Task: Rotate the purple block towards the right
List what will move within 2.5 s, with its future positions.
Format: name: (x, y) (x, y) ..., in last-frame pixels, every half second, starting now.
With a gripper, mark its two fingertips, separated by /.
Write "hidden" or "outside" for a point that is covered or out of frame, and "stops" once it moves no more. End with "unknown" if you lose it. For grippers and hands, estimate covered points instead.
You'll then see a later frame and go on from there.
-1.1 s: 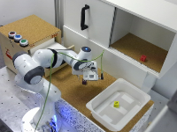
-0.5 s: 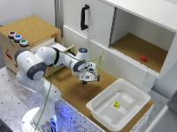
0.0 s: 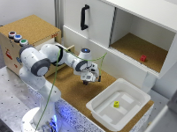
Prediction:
purple block: (85, 82) (87, 80) (90, 79) (91, 78) (91, 78) (90, 78)
gripper: (91, 79)/(84, 78) (91, 77)/(88, 76) (94, 76)/(91, 74) (96, 75)/(93, 73) (95, 78)/(95, 75) (92, 77)/(93, 74)

